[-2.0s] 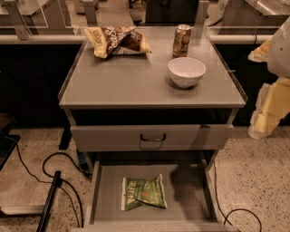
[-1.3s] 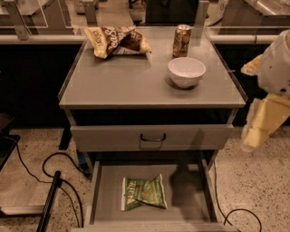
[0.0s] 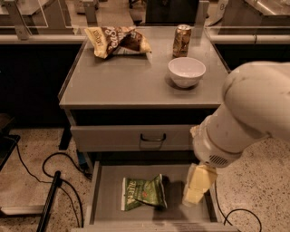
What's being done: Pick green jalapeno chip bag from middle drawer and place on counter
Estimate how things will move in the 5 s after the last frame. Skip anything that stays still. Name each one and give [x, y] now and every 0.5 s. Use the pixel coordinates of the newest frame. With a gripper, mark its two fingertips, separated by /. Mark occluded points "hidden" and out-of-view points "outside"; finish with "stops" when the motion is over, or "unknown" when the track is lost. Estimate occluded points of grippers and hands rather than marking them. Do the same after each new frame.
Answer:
robot gripper: [188, 203]/[191, 130] [174, 208]/[181, 143] [168, 209]/[176, 147] [159, 213]/[168, 155] [154, 214]/[164, 159] [151, 214]/[162, 161] [145, 213]/[157, 164] [143, 212]/[154, 165] [142, 213]/[153, 168] [140, 214]/[151, 170] [138, 214]/[149, 173]

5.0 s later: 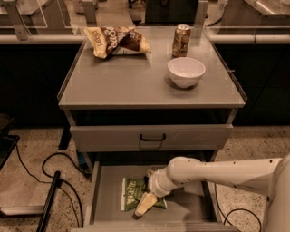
green jalapeno chip bag: [144, 193] [144, 193] [144, 193] [144, 193] [144, 193] [143, 195] [143, 195] [145, 193] [146, 192] [149, 182] [152, 174]
robot gripper: [138, 214]/[149, 173] [137, 216]/[148, 175] [136, 215]/[146, 175] [137, 214]/[145, 176] [137, 212]/[145, 178] [138, 204]/[143, 184] [138, 200]/[141, 187] [139, 197]/[142, 185] [140, 194]/[143, 183] [142, 184]/[145, 173] [145, 175]/[148, 164]

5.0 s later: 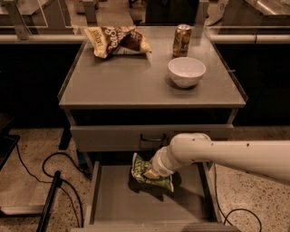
green jalapeno chip bag: [152, 174] [153, 174] [157, 174] [161, 169] [165, 151] [169, 133] [171, 124] [161, 102] [151, 79] [151, 70] [135, 64]
robot gripper: [145, 175]/[148, 164] [146, 175]/[149, 164] [149, 176]/[152, 165] [153, 170]/[156, 159] [156, 152]/[159, 141] [160, 135]/[163, 123] [161, 126]/[164, 114] [152, 104]/[155, 92] [142, 82]/[146, 70] [142, 72]/[145, 61] [127, 67]/[130, 55]

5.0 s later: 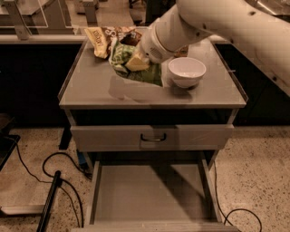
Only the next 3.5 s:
green jalapeno chip bag: [135, 64] [123, 63] [114, 64] [109, 66] [108, 69] [107, 70] [107, 71] [104, 79]
robot gripper: [127, 67]/[130, 55] [115, 65]/[119, 54] [107, 66]/[110, 55] [102, 69]/[105, 58] [100, 72]/[104, 60] [100, 74]/[103, 62] [99, 74]/[103, 62] [99, 84]/[107, 54]

